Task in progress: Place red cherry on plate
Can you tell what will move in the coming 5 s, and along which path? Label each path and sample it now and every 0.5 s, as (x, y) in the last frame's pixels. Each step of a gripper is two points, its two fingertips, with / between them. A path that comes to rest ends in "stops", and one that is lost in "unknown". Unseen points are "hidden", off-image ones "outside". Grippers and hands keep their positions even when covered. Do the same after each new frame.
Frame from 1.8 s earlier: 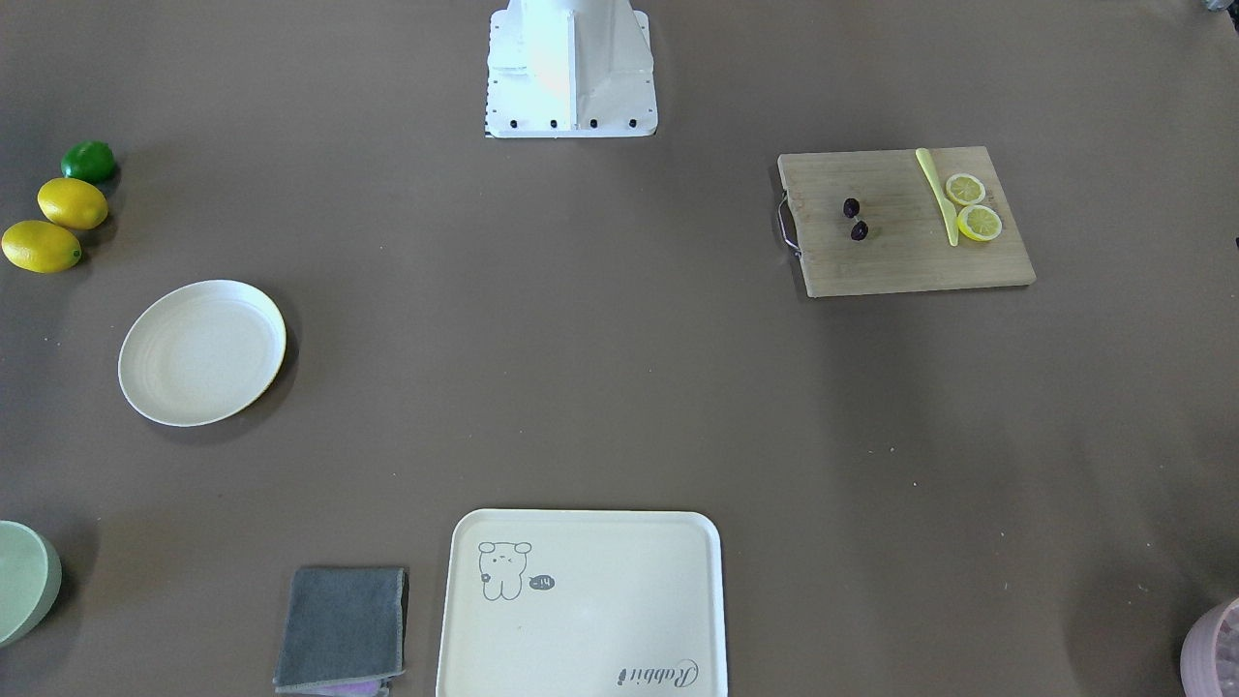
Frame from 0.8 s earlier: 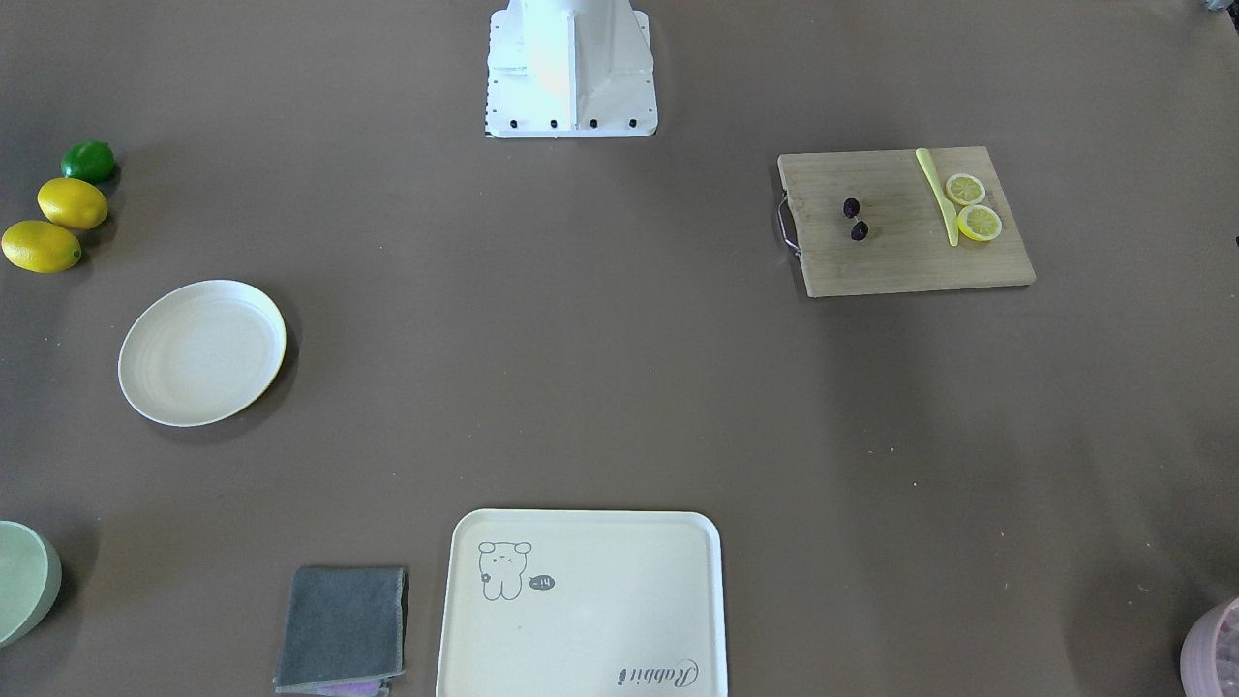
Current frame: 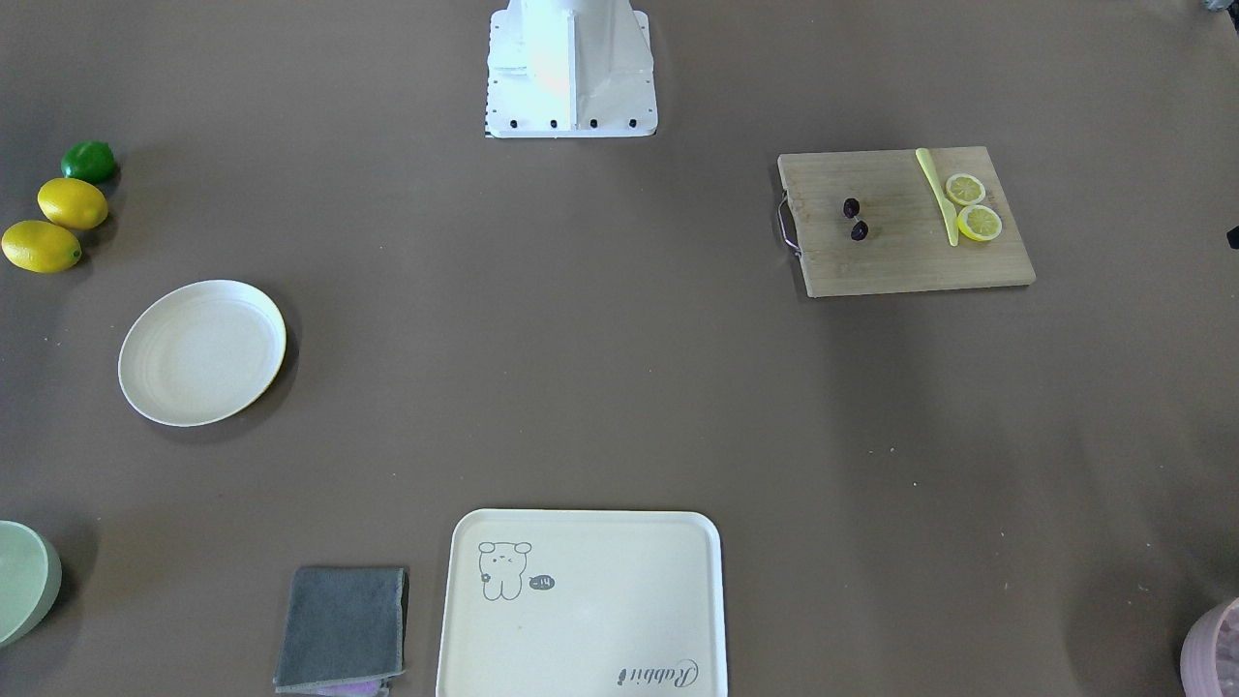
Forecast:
robot's right gripper: outside outside outside outside outside outside (65, 314)/(2, 340) (100, 345)/(40, 374) (137, 348)/(86, 372) (140, 360)/(90, 382) (138, 366)/(102, 381)

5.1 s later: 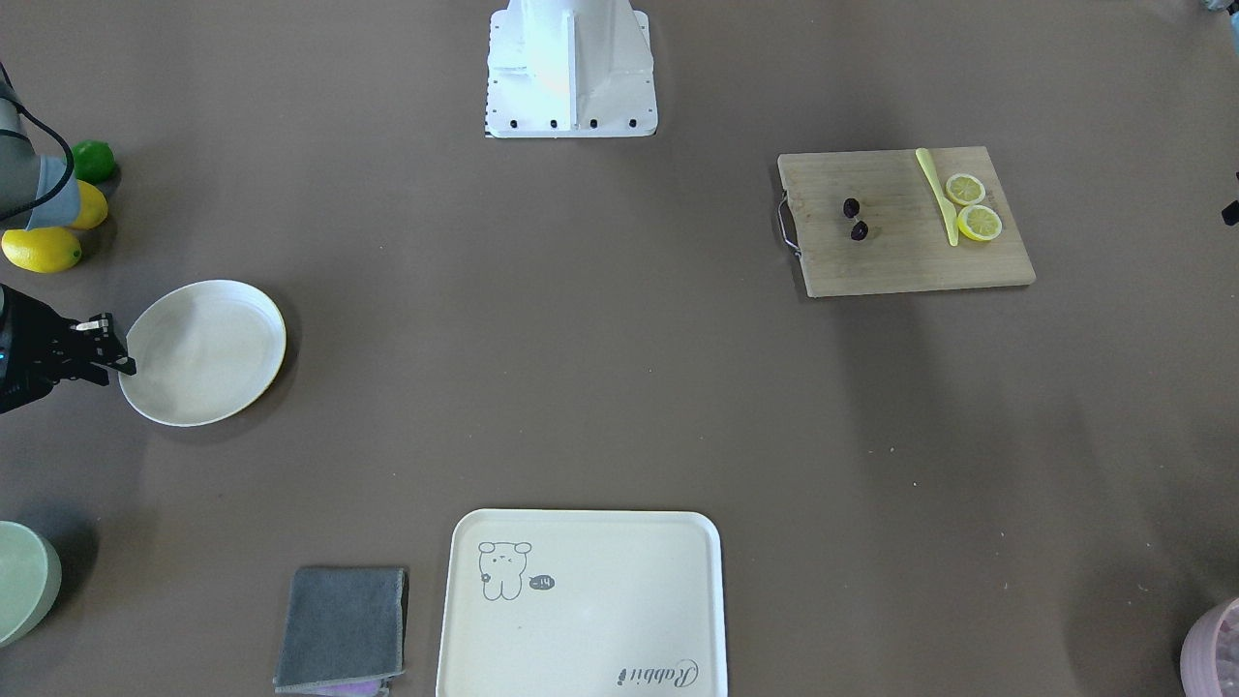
round white plate: (201, 352) (286, 336) (370, 320) (455, 301) (545, 273) (563, 273) stops
pair of dark red cherries: (856, 219) (856, 219) (856, 219) (856, 219) (856, 219) (856, 219) (856, 219) (856, 219) (807, 211) (748, 201) (659, 206)
robot's left gripper: outside/(1230, 220) outside/(1228, 220) (1207, 238)/(1139, 222) (1112, 239)/(1046, 230) (976, 230)/(915, 229) (914, 217)/(855, 218) (901, 222)/(849, 223) (892, 233)/(846, 234) (865, 231)/(857, 232) (791, 215)/(783, 214) (643, 218)/(635, 217)
robot's right gripper: (136, 368)/(108, 379) (138, 367)/(135, 369) (220, 342)/(217, 343) (404, 304)/(401, 304) (483, 275)/(480, 275) (503, 267)/(499, 267) (514, 263)/(467, 273) (497, 260)/(437, 272) (494, 261)/(434, 272) (455, 253)/(395, 264) (387, 267)/(327, 276)

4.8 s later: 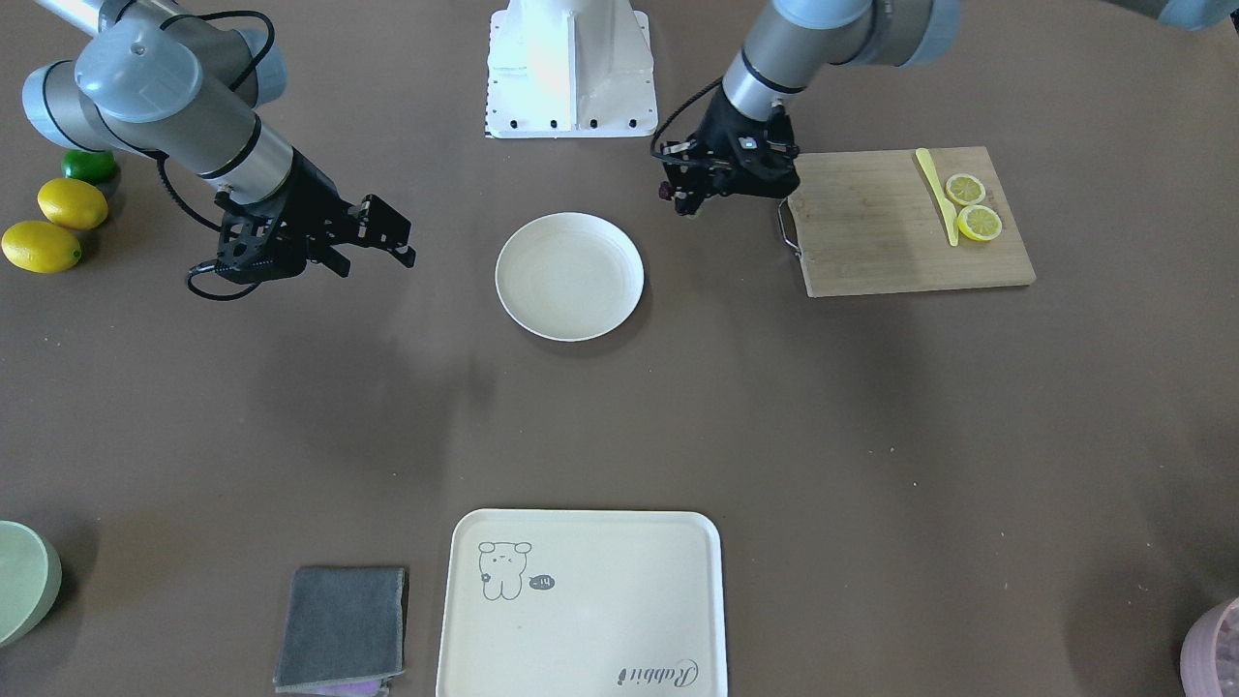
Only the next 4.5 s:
pair of dark red cherries: (685, 197) (608, 221) (578, 256) (577, 277) stops
robot's left gripper: (687, 213)/(680, 212) (590, 236)/(582, 235) (595, 253)/(563, 252) (628, 243)/(563, 242) (768, 271)/(698, 265) (1049, 310)/(968, 293) outside/(1183, 283) outside/(1216, 276) stops
robot's right gripper: (411, 262)/(351, 271) (364, 270)/(303, 280) (356, 271)/(296, 280) (351, 270)/(291, 279) (248, 278)/(184, 290) (55, 259)/outside outside outside outside outside

